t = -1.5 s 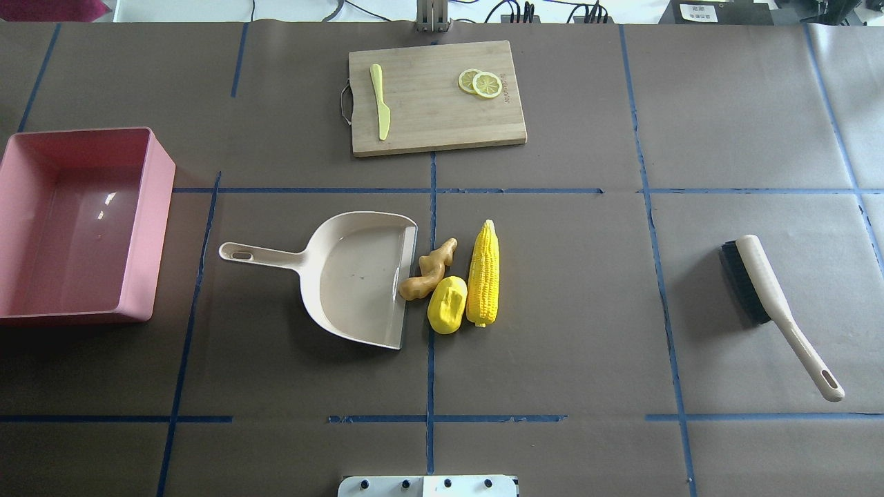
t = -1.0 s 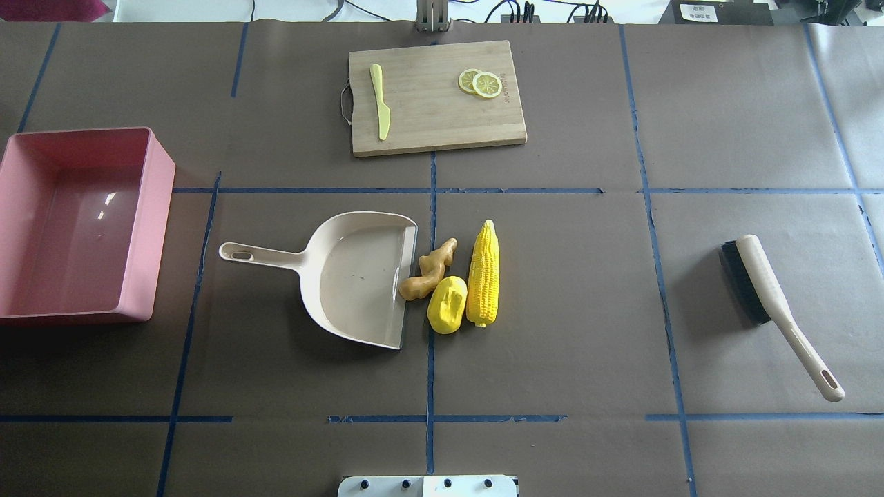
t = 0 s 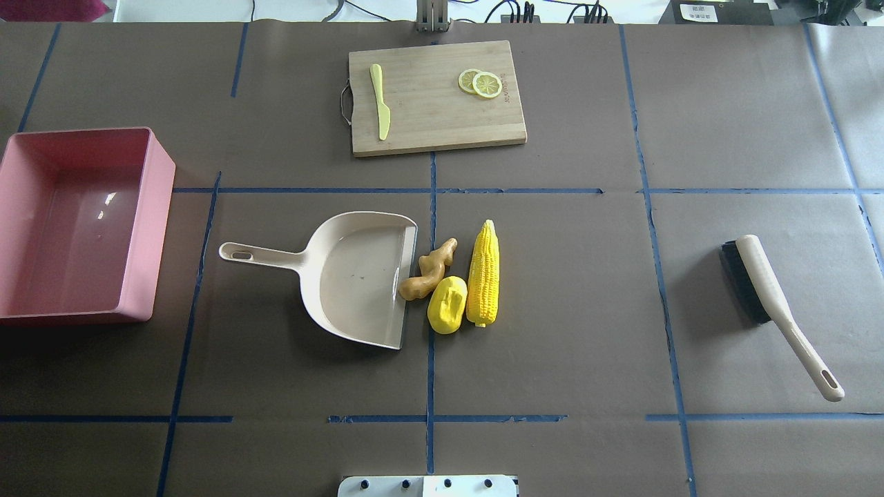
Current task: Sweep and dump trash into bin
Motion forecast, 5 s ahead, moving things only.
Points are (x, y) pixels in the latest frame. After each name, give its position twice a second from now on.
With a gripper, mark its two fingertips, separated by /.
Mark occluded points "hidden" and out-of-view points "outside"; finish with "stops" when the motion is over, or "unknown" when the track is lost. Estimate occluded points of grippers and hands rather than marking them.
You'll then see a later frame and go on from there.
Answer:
robot's left gripper: outside outside (9, 109)/(51, 138) (99, 127)/(134, 163) (145, 146)/(177, 183) (149, 153)/(181, 189) (158, 165)/(188, 201) (161, 165)/(190, 201) (160, 165)/(190, 201) (160, 166)/(190, 202) (183, 173)/(206, 214)
robot's right gripper: outside outside outside (865, 220)/outside (795, 279)/(847, 281) (761, 313)/(813, 313) (760, 337)/(812, 337) (772, 347)/(803, 347) (775, 355)/(799, 355) (779, 356)/(794, 355) (768, 349)/(783, 348)

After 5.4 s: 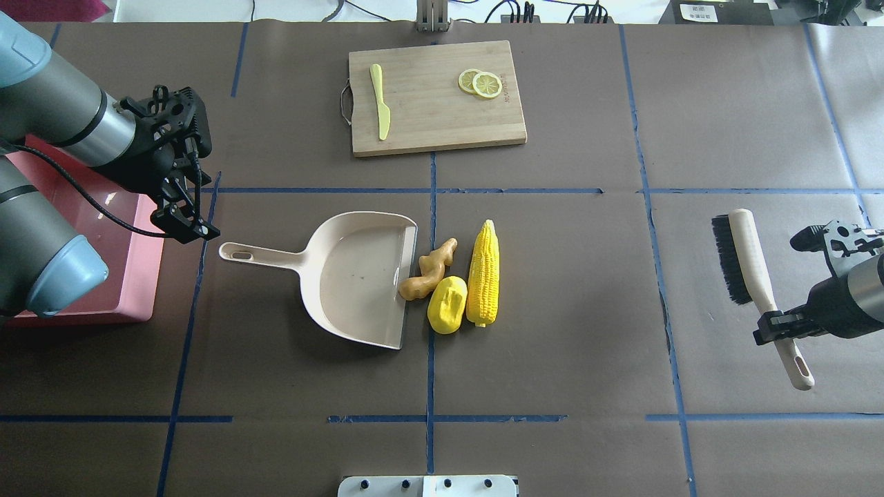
beige dustpan: (343, 276) (343, 276) (343, 276) (343, 276) (343, 276) (342, 275) (340, 269) (334, 258) (335, 266) (340, 276) (345, 285)
beige hand brush with black bristles: (754, 283) (739, 273) (728, 263) (717, 257) (711, 254) (709, 252) (706, 251) (693, 247) (666, 249) (638, 262) (600, 276)
robot's left gripper: (207, 186)/(215, 235) (235, 204)/(235, 256) (259, 224)/(256, 276) (273, 229)/(266, 280) (272, 238)/(264, 288) (272, 245)/(265, 292) (268, 253)/(265, 274) (261, 245)/(259, 263) (260, 253)/(258, 270) (266, 262)/(264, 280) (271, 273)/(268, 291)
robot's right gripper: (754, 340)/(768, 339) (737, 329)/(751, 328) (722, 320)/(737, 320) (712, 314)/(728, 314) (705, 311)/(721, 310) (703, 310)/(718, 309) (701, 309)/(717, 309) (691, 305)/(706, 305) (657, 303)/(673, 304) (634, 313)/(650, 314) (592, 335)/(608, 335)

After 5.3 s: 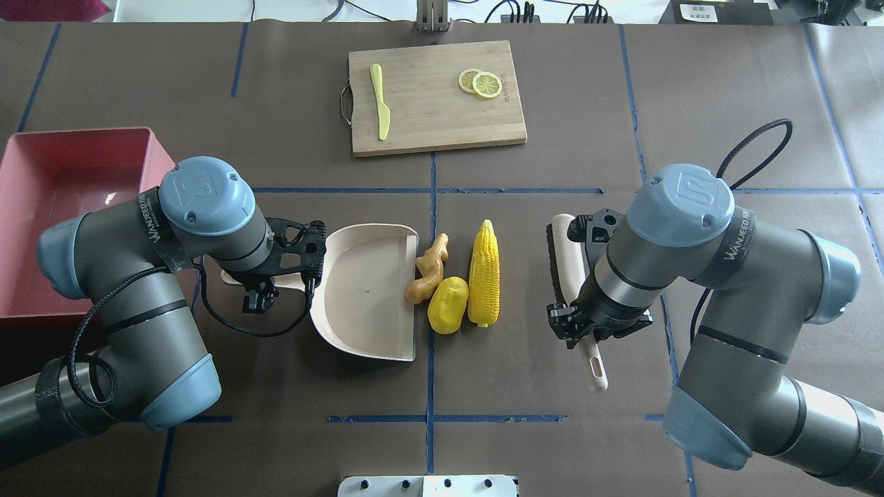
beige dustpan: (348, 290) (348, 288) (348, 286) (348, 281) (345, 273) (346, 274) (349, 276) (352, 277) (353, 277) (361, 284) (368, 288)
beige hand brush with black bristles: (573, 286) (555, 298) (537, 309) (519, 308) (512, 309) (483, 308) (449, 307) (416, 306) (403, 303) (402, 292) (409, 273)
yellow corn cob: (483, 275) (483, 275) (483, 275) (483, 275) (480, 275) (452, 276) (419, 277) (388, 277) (377, 275) stops
brown ginger root: (428, 271) (428, 271) (428, 271) (428, 271) (427, 269) (405, 266) (379, 261) (356, 260) (351, 267) (353, 275) (358, 278)
yellow potato: (447, 305) (447, 305) (447, 305) (447, 305) (446, 305) (419, 311) (386, 319) (356, 320) (351, 315) (353, 319) (360, 323)
robot's left gripper: (273, 276)/(270, 293) (274, 275)/(271, 293) (272, 272)/(270, 290) (271, 266)/(269, 284) (266, 258)/(264, 276) (267, 261)/(265, 279) (271, 264)/(269, 282) (273, 266)/(271, 284) (276, 266)/(273, 284) (283, 268)/(280, 286) (287, 277)/(285, 294)
robot's right gripper: (569, 344)/(585, 343) (553, 352)/(569, 352) (537, 366)/(553, 365) (516, 364)/(533, 362) (510, 364)/(526, 363) (499, 368)/(515, 367) (460, 366)/(476, 364) (411, 364)/(427, 362) (397, 362)/(413, 361) (395, 352)/(411, 350) (405, 335)/(421, 335)

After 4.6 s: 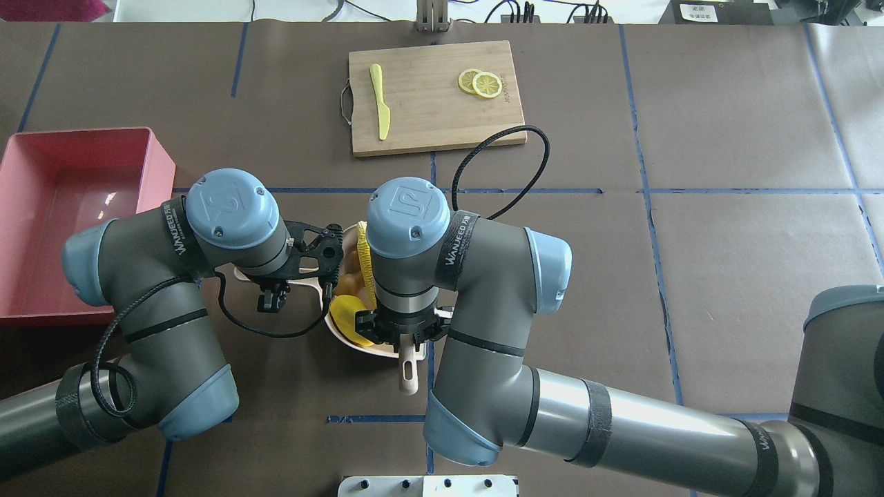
beige dustpan: (363, 286) (370, 288) (370, 278) (370, 266) (364, 252) (299, 223) (233, 194) (145, 170) (54, 145) (10, 160) (7, 186)
beige hand brush with black bristles: (402, 289) (411, 269) (443, 251) (479, 233) (518, 214) (586, 183) (654, 153) (707, 137) (758, 123) (800, 137) (827, 166)
yellow corn cob: (373, 276) (382, 279) (386, 269) (389, 258) (386, 245) (319, 215) (253, 185) (161, 158) (65, 132) (16, 155) (2, 189)
brown ginger root: (354, 276) (359, 279) (363, 268) (367, 256) (364, 242) (297, 214) (231, 187) (141, 162) (49, 137) hidden hidden
yellow potato: (354, 320) (361, 324) (364, 315) (367, 305) (362, 293) (295, 268) (228, 243) (141, 217) (51, 191) (9, 199) hidden
robot's left gripper: (284, 270)/(282, 288) (288, 278)/(286, 296) (299, 285)/(297, 303) (298, 284)/(296, 302) (292, 255)/(291, 273) (239, 231)/(238, 249) (147, 217)/(147, 237) (52, 203)/(51, 223) outside outside outside
robot's right gripper: (396, 349)/(413, 348) (405, 332)/(422, 332) (416, 327)/(434, 327) (445, 316)/(463, 316) (503, 279)/(521, 280) (565, 246)/(584, 247) (650, 221)/(668, 219) (719, 202)/(736, 199) (773, 187)/(791, 182) (817, 195)/(833, 191) (842, 225)/(859, 222)

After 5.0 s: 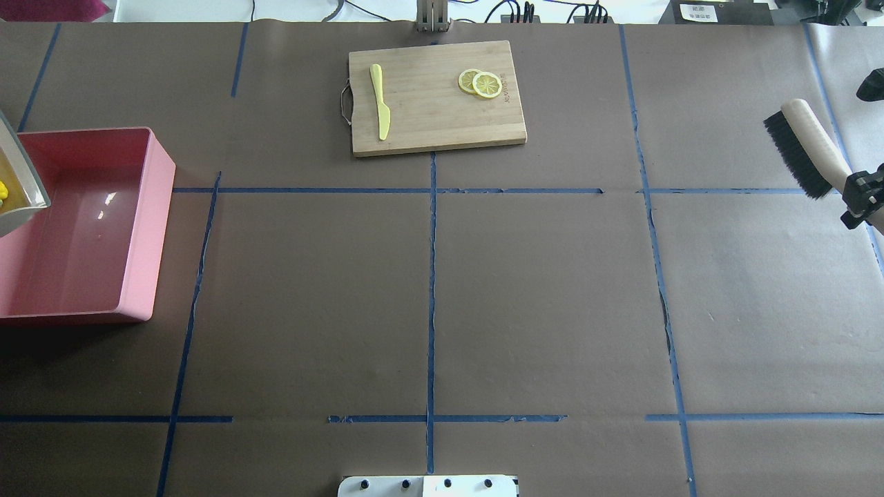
beige dustpan: (7, 186) (3, 199) (3, 201) (3, 201) (3, 202) (3, 204) (4, 197) (5, 195) (5, 194) (5, 191) (3, 207)
beige hand brush with black bristles: (827, 167) (832, 183) (828, 208) (823, 234) (817, 258) (807, 273) (797, 284) (789, 288) (777, 292) (769, 293) (769, 293)
yellow corn cob: (1, 191) hidden hidden hidden (117, 189) stops
brown ginger root: hidden hidden hidden hidden hidden (115, 246) (116, 275) stops
robot's right gripper: (843, 225)/(859, 222) (849, 242)/(865, 239) (856, 262)/(872, 259) (840, 287)/(856, 285) (819, 313)/(835, 313) (809, 328)/(825, 329) (792, 337)/(807, 338) (780, 341)/(795, 343) (776, 341)/(805, 345) (767, 336)/(821, 343) (766, 336)/(820, 342)

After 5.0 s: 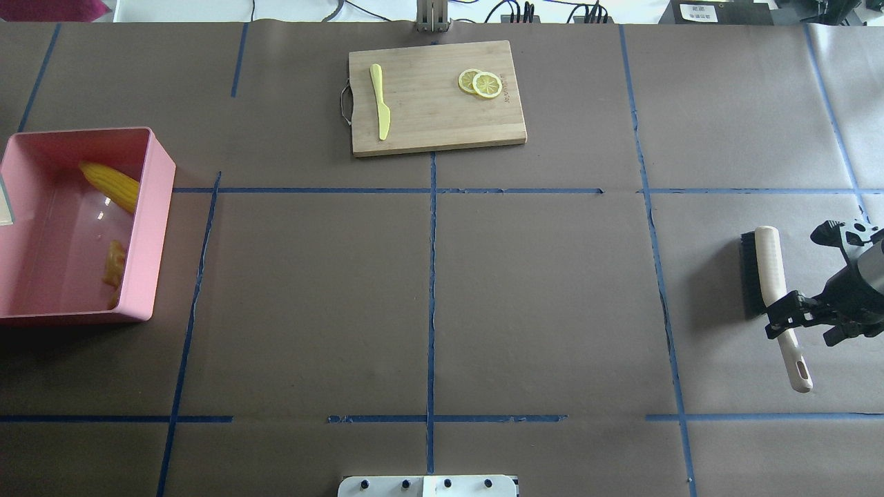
beige dustpan: (3, 207) hidden hidden hidden (7, 168) (22, 156) (80, 181) (155, 222) (229, 263) (287, 265) (316, 277)
brown ginger root: (116, 272) (116, 273) (115, 283) (115, 290) (115, 290) (115, 290) (115, 290) (115, 290) (115, 290) (115, 290) hidden
robot's left gripper: outside outside outside outside outside outside outside (49, 225)/(46, 247) (135, 260)/(132, 281) (205, 256)/(202, 275) (241, 264)/(238, 282)
robot's right gripper: (766, 336)/(820, 342) (765, 335)/(819, 341) (764, 323)/(818, 329) (798, 262)/(854, 273) (844, 224)/outside outside outside outside outside outside outside

